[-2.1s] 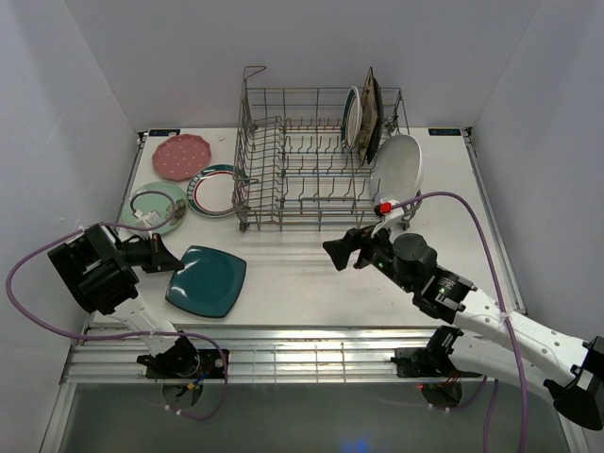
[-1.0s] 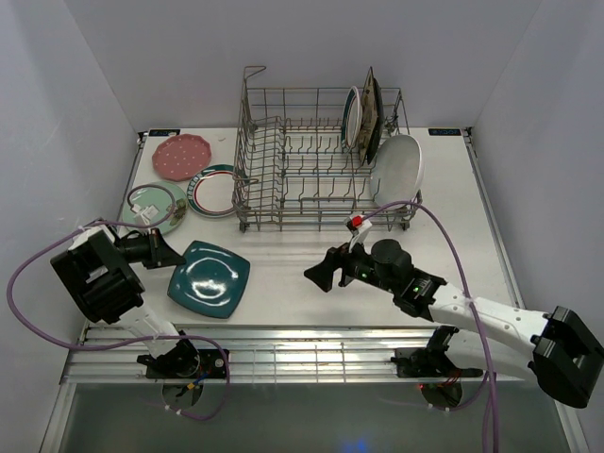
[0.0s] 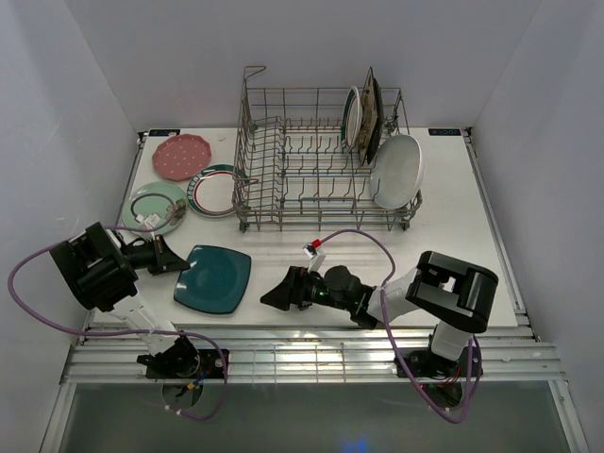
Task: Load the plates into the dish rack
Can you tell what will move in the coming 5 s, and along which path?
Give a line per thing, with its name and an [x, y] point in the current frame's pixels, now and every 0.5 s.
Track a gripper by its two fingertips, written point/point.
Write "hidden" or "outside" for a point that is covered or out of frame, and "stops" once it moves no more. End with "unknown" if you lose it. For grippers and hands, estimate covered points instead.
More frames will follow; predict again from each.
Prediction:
dark teal square plate: [213, 279] [219, 279] [224, 278] [227, 277] [228, 278] [229, 279] [241, 283] [255, 283] [267, 281] [277, 277] [280, 262]
robot's left gripper: [188, 265]/[188, 265] [198, 263]/[198, 263] [203, 261]/[203, 261] [204, 261]/[204, 261] [204, 261]/[204, 261] [201, 261]/[208, 263] [195, 258]/[210, 264] [192, 248]/[209, 257] [190, 240]/[209, 252] [185, 236]/[207, 247] [183, 234]/[206, 245]
robot's right gripper: [260, 297]/[275, 295] [256, 285]/[270, 290] [248, 279]/[262, 287] [241, 276]/[255, 284] [250, 282]/[253, 284] [254, 285]/[255, 285] [266, 288]/[267, 288] [280, 288]/[281, 289] [292, 284]/[293, 284] [302, 278]/[303, 278] [306, 264]/[307, 263]

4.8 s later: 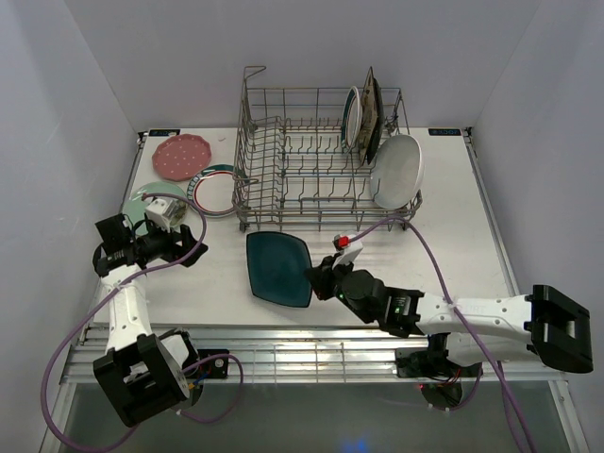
dark teal square plate: [279, 269] [280, 248] [284, 219] [301, 178] [317, 138] [323, 112] [327, 101] [332, 107] [335, 109] stops
robot's right gripper: [305, 269]/[306, 269] [307, 249]/[308, 249] [313, 222]/[314, 222] [322, 185]/[323, 185] [340, 143]/[341, 143] [333, 113]/[334, 113] [337, 91]/[338, 91] [341, 96]/[342, 96] [339, 98]/[340, 97] [344, 94]/[345, 94] [338, 101]/[339, 101]

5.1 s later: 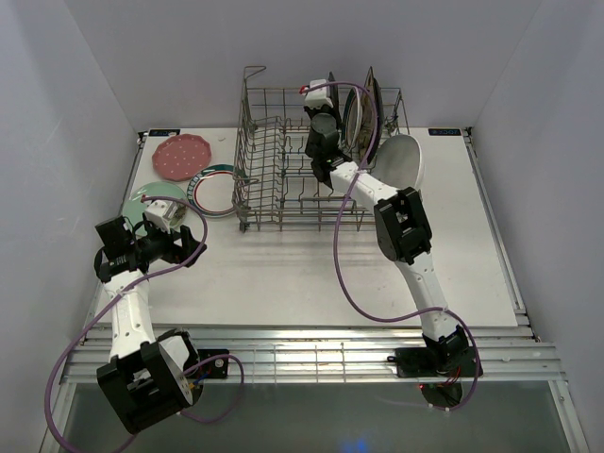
dark teal square plate: [335, 111] [335, 113] [336, 121] stops
robot's left gripper: [181, 234]/[205, 245] [181, 233]/[205, 244] [180, 233]/[205, 244] [180, 233]/[205, 244] [181, 233]/[205, 244] [181, 233]/[205, 244] [184, 235]/[207, 246] [188, 234]/[210, 246] [200, 233]/[219, 244] [217, 220]/[235, 230] [233, 217]/[252, 227]
robot's right gripper: [337, 99]/[338, 99] [336, 101]/[337, 101] [336, 115]/[337, 115] [335, 115]/[345, 115] [326, 102]/[341, 101] [333, 81]/[351, 82] [365, 148]/[381, 147] [408, 202]/[422, 204] [410, 225]/[419, 228] [375, 234]/[383, 234] [369, 233]/[376, 232]

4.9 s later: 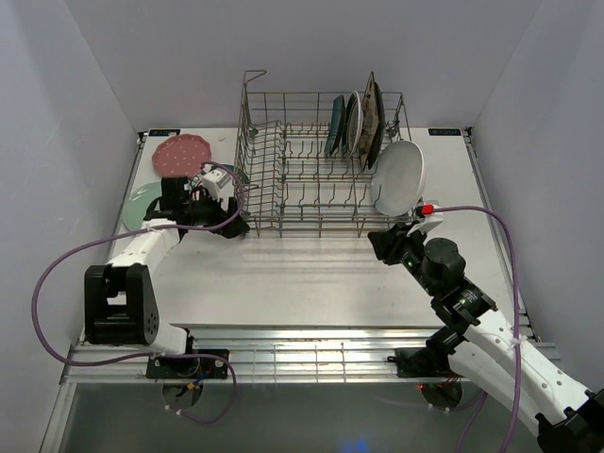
robot's left gripper: [230, 216]/[249, 227] [241, 214]/[260, 224] [242, 214]/[263, 225] [232, 209]/[255, 225] [196, 206]/[224, 216] [155, 223]/[177, 216] [135, 235]/[153, 216] [137, 244]/[150, 221] [139, 235]/[147, 216] [137, 229]/[141, 218] [148, 227]/[148, 227]

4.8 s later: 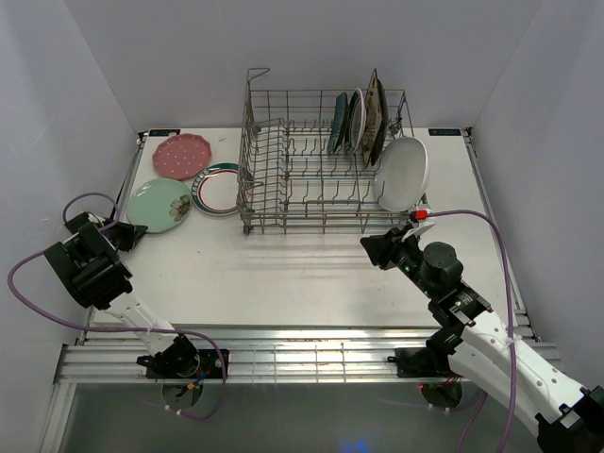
mint green flower plate: [160, 205] [169, 210] [168, 212] [171, 213] [179, 218] [176, 203] [176, 185] [188, 174] [205, 175] [217, 179] [226, 183]
robot's left gripper: [145, 228]/[145, 228] [149, 229]/[149, 229] [147, 228]/[147, 228] [145, 224]/[145, 224] [152, 229]/[152, 229] [144, 213]/[144, 213] [140, 194]/[140, 194] [148, 178]/[148, 178] [158, 177]/[158, 177] [184, 178]/[184, 178] [185, 180]/[185, 180]
robot's right gripper: [361, 238]/[369, 236] [361, 238]/[369, 236] [361, 239]/[368, 236] [358, 241]/[366, 238] [353, 241]/[360, 239] [351, 243]/[358, 240] [347, 243]/[355, 240] [340, 245]/[351, 239] [318, 241]/[332, 227] [286, 226]/[299, 209] [268, 199]/[280, 185]

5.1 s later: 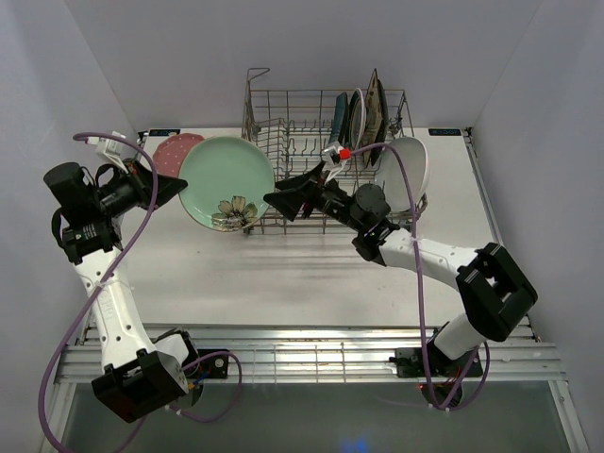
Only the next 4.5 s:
mint green flower plate: [226, 183] [226, 185] [225, 186] [224, 185] [231, 190] [257, 165] [289, 132] [303, 108] [310, 103] [319, 104]
robot's left gripper: [186, 180]/[186, 180] [186, 182]/[186, 182] [186, 181]/[186, 181] [182, 180]/[189, 181] [176, 178]/[195, 184] [167, 176]/[190, 181] [157, 184]/[184, 186] [153, 188]/[181, 188] [156, 191]/[183, 191] [157, 193]/[184, 193]
robot's right gripper: [264, 195]/[274, 183] [258, 188]/[264, 180] [258, 181]/[258, 181] [256, 182]/[257, 182] [262, 188]/[262, 187] [288, 166]/[290, 166] [321, 144]/[322, 144] [322, 104]/[323, 103] [331, 97]/[332, 97] [337, 102]/[338, 102]

